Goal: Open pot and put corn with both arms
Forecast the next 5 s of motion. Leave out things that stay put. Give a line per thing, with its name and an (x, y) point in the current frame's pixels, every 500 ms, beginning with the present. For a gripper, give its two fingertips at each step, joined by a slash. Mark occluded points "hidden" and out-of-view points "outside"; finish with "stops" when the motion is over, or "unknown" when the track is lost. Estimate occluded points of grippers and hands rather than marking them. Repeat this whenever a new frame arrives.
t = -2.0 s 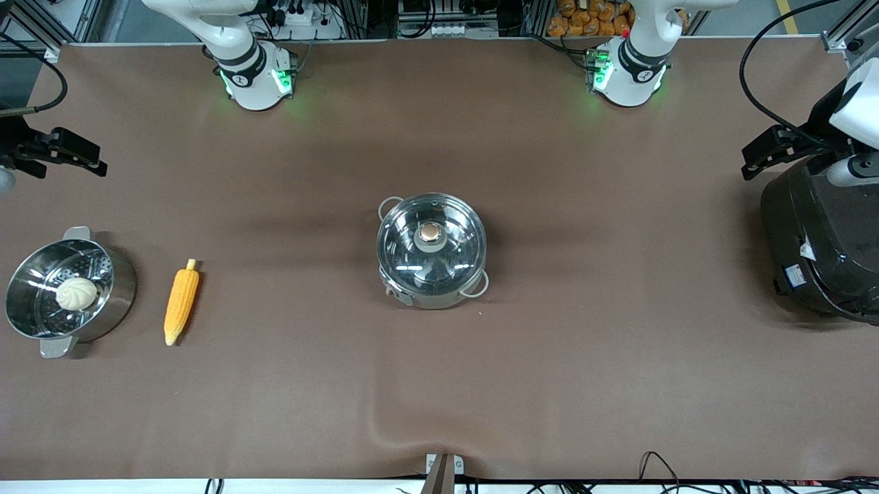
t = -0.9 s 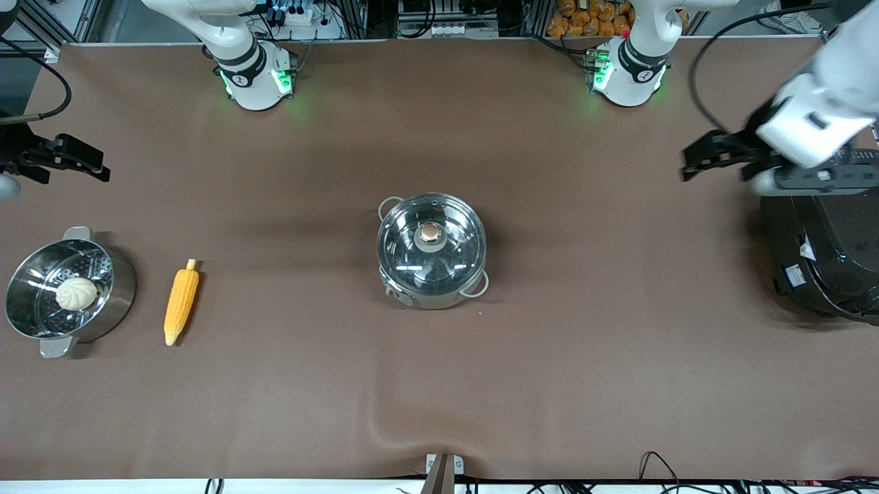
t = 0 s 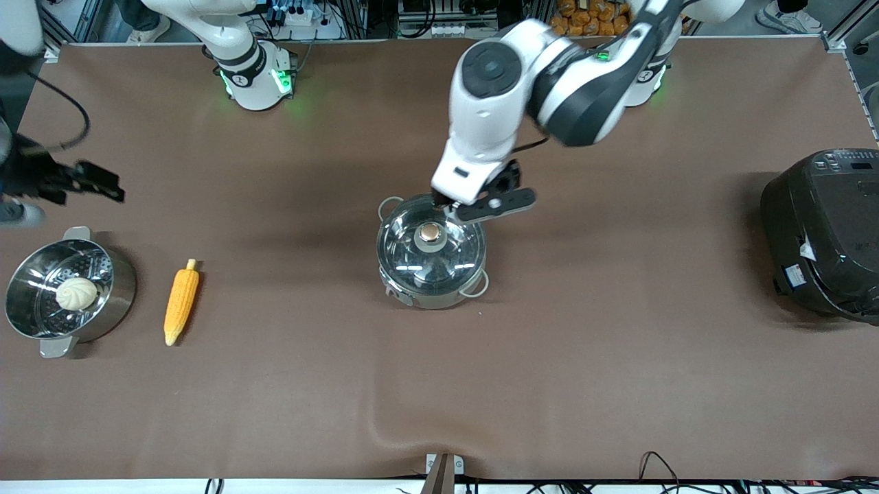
yellow corn cob: (180, 302) (180, 302) (180, 302) (180, 302) (182, 302) (179, 303) (176, 303) (177, 304) (186, 305) (209, 305) (244, 300)
glass pot lid with knob: (431, 243) (431, 243) (431, 243) (431, 243) (431, 243) (431, 243) (431, 243) (457, 239) (529, 235) (587, 249) (630, 261)
robot's left gripper: (449, 208)/(494, 197) (419, 229)/(459, 218) (408, 235)/(445, 225) (414, 241)/(446, 232) (417, 244)/(444, 235) (415, 241)/(440, 233) (417, 239)/(438, 233) (416, 234)/(438, 228) (543, 227)/(570, 221) (642, 253)/(666, 249) (625, 258)/(644, 254)
robot's right gripper: (69, 202)/(122, 199) (122, 269)/(165, 267) (152, 289)/(190, 286) (165, 298)/(201, 295) (153, 300)/(188, 295) (169, 297)/(192, 293) (174, 297)/(188, 294) (176, 297)/(189, 295) (176, 301)/(189, 298) (159, 309)/(173, 303) (237, 297)/(250, 287)

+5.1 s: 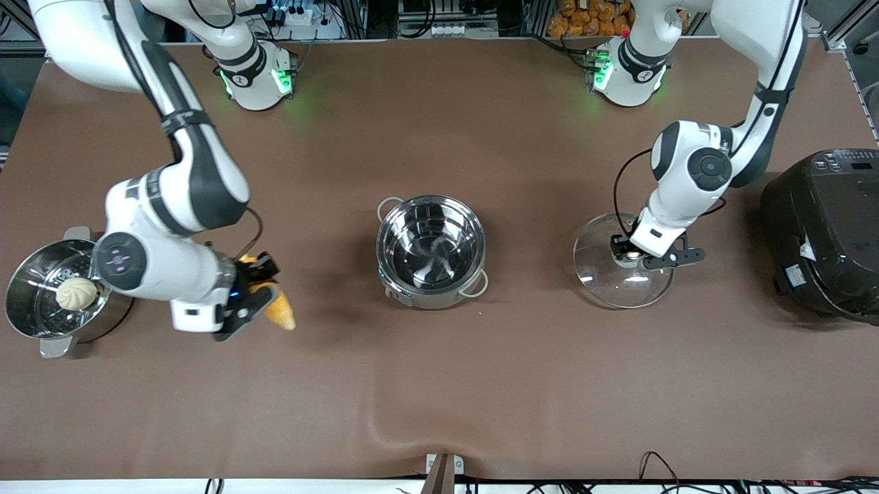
yellow corn cob: (268, 294) (352, 275) (417, 257) (426, 257) stops
robot's left gripper: (619, 256)/(638, 253) (617, 254)/(635, 251) (613, 266)/(648, 260) (651, 255)/(697, 251) (698, 230)/(750, 223) (730, 216)/(785, 207) (731, 209)/(787, 200) (729, 202)/(785, 194) (738, 196)/(795, 190) (758, 189)/(816, 182) (759, 188)/(816, 181)
robot's right gripper: (261, 292)/(273, 281) (340, 270)/(351, 257) (401, 258)/(410, 245) (413, 259)/(422, 247) (411, 266)/(434, 239) (360, 287)/(393, 260) (261, 315)/(305, 292) (169, 293)/(218, 278) (96, 240)/(151, 231) (51, 199)/(109, 195) (27, 176)/(85, 177)

